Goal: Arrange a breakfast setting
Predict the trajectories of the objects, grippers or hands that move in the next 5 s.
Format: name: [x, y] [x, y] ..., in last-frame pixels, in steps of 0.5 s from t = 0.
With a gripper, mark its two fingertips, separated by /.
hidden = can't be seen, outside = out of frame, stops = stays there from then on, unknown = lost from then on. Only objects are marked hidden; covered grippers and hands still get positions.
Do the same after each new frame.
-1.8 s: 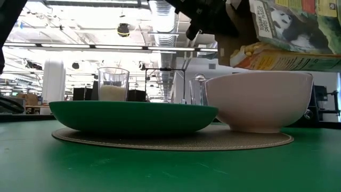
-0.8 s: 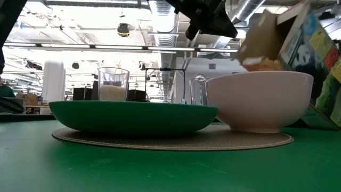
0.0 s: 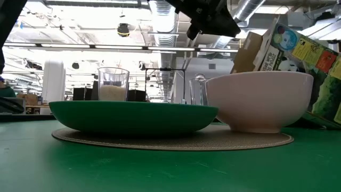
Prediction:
panda cereal box: [301, 83] [301, 83] [301, 83] [301, 83] [300, 84] [300, 82] [291, 65] [274, 47] [247, 32] [217, 21] [179, 19]
robot's left gripper: [236, 34]/[238, 32] [251, 44]/[260, 37] [253, 41]/[263, 34] [258, 51]/[270, 46] [273, 67]/[285, 64] [274, 66]/[274, 66] [261, 26]/[261, 26] [249, 12]/[249, 12] outside outside outside

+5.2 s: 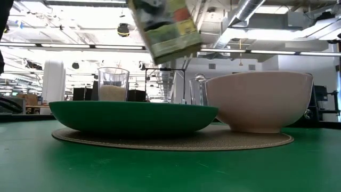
panda cereal box: [164, 19] [129, 34] [106, 55] [84, 74] [80, 78] [82, 78] [83, 78] stops
robot's left gripper: outside [128, 12]/[128, 12] [116, 32]/[116, 32] [93, 51]/[93, 51] [88, 54]/[88, 54] [89, 50]/[89, 50] [88, 57]/[88, 57] [88, 55]/[91, 57] [100, 39]/[105, 39] [120, 5]/[125, 4] outside
robot's right gripper: outside outside outside outside outside outside outside outside outside outside [335, 24]/[324, 38]

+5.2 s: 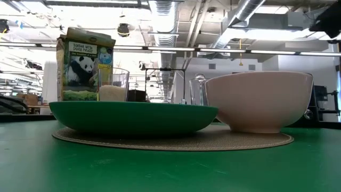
bagel half: hidden hidden hidden hidden hidden hidden hidden hidden hidden [262, 71] [256, 56]
robot's right gripper: [321, 23]/[311, 36] [289, 25]/[283, 36] [258, 33]/[262, 40] [259, 61]/[266, 62] [264, 83]/[271, 82] [263, 86]/[269, 85] [263, 88]/[268, 87] [262, 92]/[267, 91] [264, 89]/[267, 89] [263, 73]/[265, 72] [258, 55]/[260, 55]

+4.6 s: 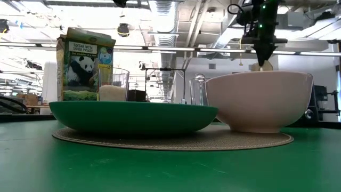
bagel half: [262, 71] [255, 52] [228, 32] [190, 29] [151, 56] [134, 93] [135, 94] [136, 95] [135, 97] hidden hidden
robot's right gripper: [263, 72]/[266, 72] [255, 51]/[258, 51] [230, 28]/[232, 30] [196, 22]/[197, 26] [153, 47]/[153, 52] [138, 83]/[138, 88] [139, 88]/[140, 93] [139, 88]/[141, 94] [139, 87]/[141, 96] [156, 61]/[157, 73] [205, 10]/[200, 25]

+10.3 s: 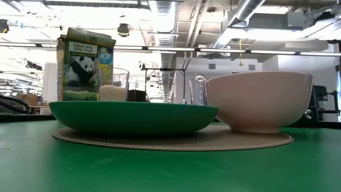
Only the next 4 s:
red apple: hidden hidden hidden hidden hidden [302, 2] [236, 11] [205, 25] [198, 59]
robot's right gripper: outside outside outside outside outside outside/[286, 5] [215, 1]/[218, 27] [198, 21]/[206, 36] [190, 61]/[199, 68]

